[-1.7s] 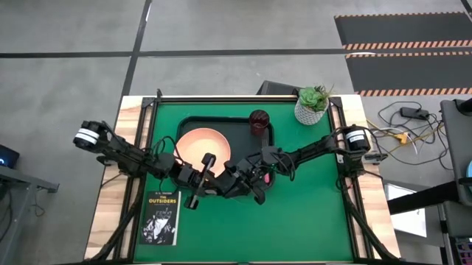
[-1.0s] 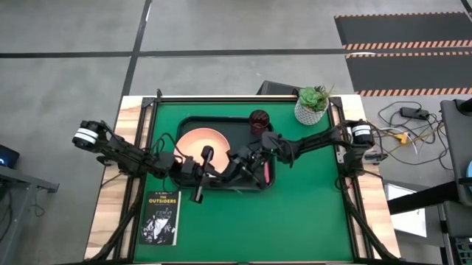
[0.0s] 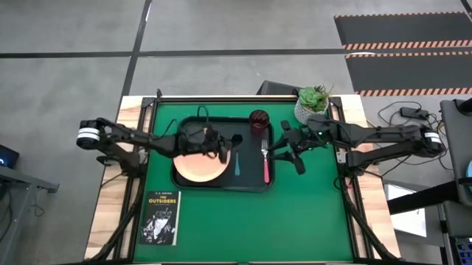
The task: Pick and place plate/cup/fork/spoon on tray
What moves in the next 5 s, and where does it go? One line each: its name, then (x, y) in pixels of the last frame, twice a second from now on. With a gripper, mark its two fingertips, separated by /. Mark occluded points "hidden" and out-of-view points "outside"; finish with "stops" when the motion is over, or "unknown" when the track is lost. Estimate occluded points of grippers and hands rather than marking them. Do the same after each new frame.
spoon with blue handle: (237, 155) (242, 156) (246, 156) (246, 157) (246, 158) (245, 160) stops
robot's left gripper: (240, 141)/(240, 141) (251, 138)/(251, 138) (250, 143)/(250, 143) (248, 144)/(249, 144) (247, 144)/(249, 145) (245, 148)/(247, 149) (246, 148)/(247, 149) (246, 147)/(248, 148) (246, 151)/(250, 153) (245, 154)/(246, 161) (226, 176)/(223, 186)
robot's right gripper: (269, 157)/(267, 151) (274, 157)/(272, 150) (274, 157)/(272, 151) (274, 158)/(272, 151) (275, 158)/(272, 151) (275, 158)/(272, 151) (275, 158)/(272, 151) (275, 158)/(272, 151) (275, 158)/(272, 151) (274, 159)/(272, 152) (258, 164)/(258, 161)

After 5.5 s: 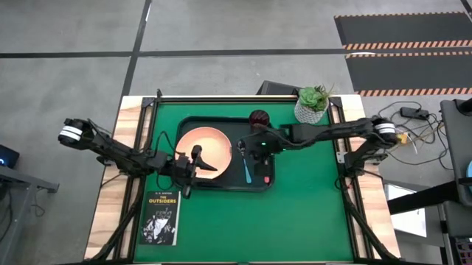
robot's left gripper: (215, 170)/(213, 179) (214, 167)/(212, 176) (215, 166)/(213, 175) (215, 165)/(213, 175) (215, 166)/(213, 175) (215, 165)/(213, 174) (215, 165)/(213, 174) (215, 165)/(213, 174) (215, 159)/(215, 167) (212, 150)/(212, 158) (237, 162)/(237, 166)
robot's right gripper: (248, 156)/(248, 156) (240, 150)/(240, 150) (239, 151)/(239, 151) (240, 152)/(240, 152) (241, 153)/(241, 153) (245, 152)/(245, 152) (243, 154)/(243, 154) (256, 171)/(256, 171) (262, 177)/(262, 177) (259, 169)/(259, 169) (267, 164)/(267, 163)

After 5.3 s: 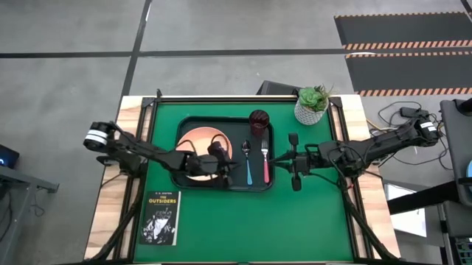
robot's left gripper: (242, 164)/(243, 164) (242, 161)/(242, 161) (242, 161)/(242, 161) (240, 162)/(240, 162) (240, 162)/(240, 162) (239, 161)/(239, 161) (246, 157)/(246, 157) (249, 155)/(249, 155) stops

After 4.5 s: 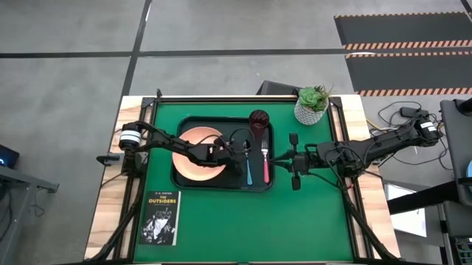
robot's left gripper: (246, 154)/(246, 154) (249, 153)/(249, 153) (243, 169)/(243, 169) (214, 172)/(214, 172) (197, 166)/(197, 166) stops
robot's right gripper: (269, 162)/(269, 162) (269, 162)/(269, 162) (269, 165)/(269, 165) (269, 165)/(269, 165) (269, 165)/(269, 165) (269, 165)/(269, 165) (269, 165)/(269, 165) (269, 166)/(269, 166) (270, 167)/(270, 167) (272, 167)/(272, 167) (280, 165)/(280, 165)

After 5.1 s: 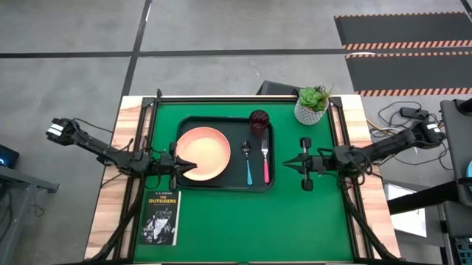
robot's left gripper: (196, 166)/(196, 166) (196, 166)/(196, 166) (196, 166)/(196, 166) (199, 169)/(199, 169) (201, 172)/(201, 172) (200, 168)/(200, 168) (190, 165)/(190, 165) (182, 162)/(182, 162) (178, 162)/(178, 162) (180, 162)/(180, 162) (183, 165)/(183, 165)
robot's right gripper: (282, 164)/(282, 164) (287, 164)/(287, 164) (291, 163)/(291, 163) (291, 163)/(291, 163) (292, 162)/(292, 162) (292, 162)/(292, 162) (292, 162)/(292, 162) (296, 160)/(296, 160) (304, 157)/(304, 157) stops

